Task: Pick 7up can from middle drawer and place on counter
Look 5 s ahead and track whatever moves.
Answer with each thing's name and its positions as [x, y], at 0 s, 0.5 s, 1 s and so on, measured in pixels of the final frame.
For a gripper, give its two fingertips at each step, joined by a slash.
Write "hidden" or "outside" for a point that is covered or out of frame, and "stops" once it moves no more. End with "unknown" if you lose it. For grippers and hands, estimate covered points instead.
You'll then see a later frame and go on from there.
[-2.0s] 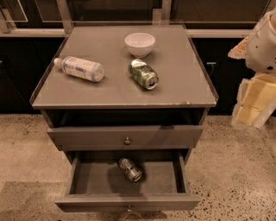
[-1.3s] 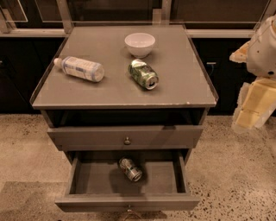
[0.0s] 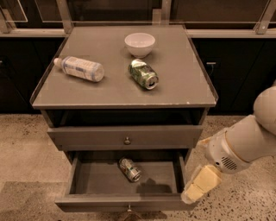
robot gripper with yellow fingers: [185, 200]/[198, 143] [182, 206]/[202, 153] [171, 209]/[196, 165] [168, 214]/[194, 172] [155, 219]/[182, 186] [155, 216]/[182, 180] [151, 211]/[179, 176] [139, 198]/[163, 165] [135, 193]/[158, 161] [126, 190]/[150, 158] [115, 186]/[141, 155]

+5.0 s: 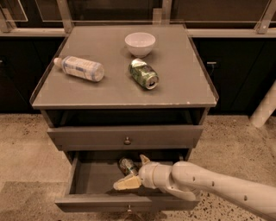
robot gripper with yellow fingers: [115, 186]/[141, 155] [114, 186]/[140, 155] [110, 184]/[137, 155] [108, 178]/[136, 153] [109, 178]/[137, 153] [110, 179]/[138, 155] [112, 180]/[141, 156] [113, 179]/[140, 158] [117, 175]/[134, 161] [120, 172]/[129, 163] [120, 171]/[129, 162]

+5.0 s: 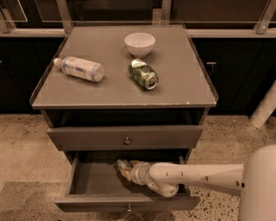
white and green 7up can: [126, 171] [127, 171] [135, 170] [149, 170] [165, 172] [176, 173] [182, 171] [184, 170] [188, 157] [193, 138] [196, 129]
robot gripper with yellow fingers: [120, 171]/[129, 162] [121, 171]/[130, 162] [130, 169]/[138, 161] [144, 169]/[151, 162] [161, 171]/[167, 164] [174, 171]/[180, 165] [181, 171]/[187, 165] [183, 170]/[189, 163] [187, 157]/[192, 148] [191, 139]/[197, 127] [194, 130]/[200, 118]

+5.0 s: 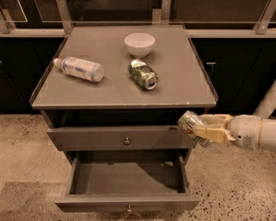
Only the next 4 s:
white and green 7up can: [196, 129] [200, 114] [205, 100] [198, 88] [183, 79] [179, 79] stops
robot gripper with yellow fingers: [194, 130]/[200, 118] [197, 115]/[202, 102] [201, 102]/[207, 86] [194, 90]/[199, 75] [179, 81]/[184, 68] [175, 78]/[179, 66] [176, 78]/[180, 66] [177, 82]/[183, 64] [180, 92]/[191, 57]

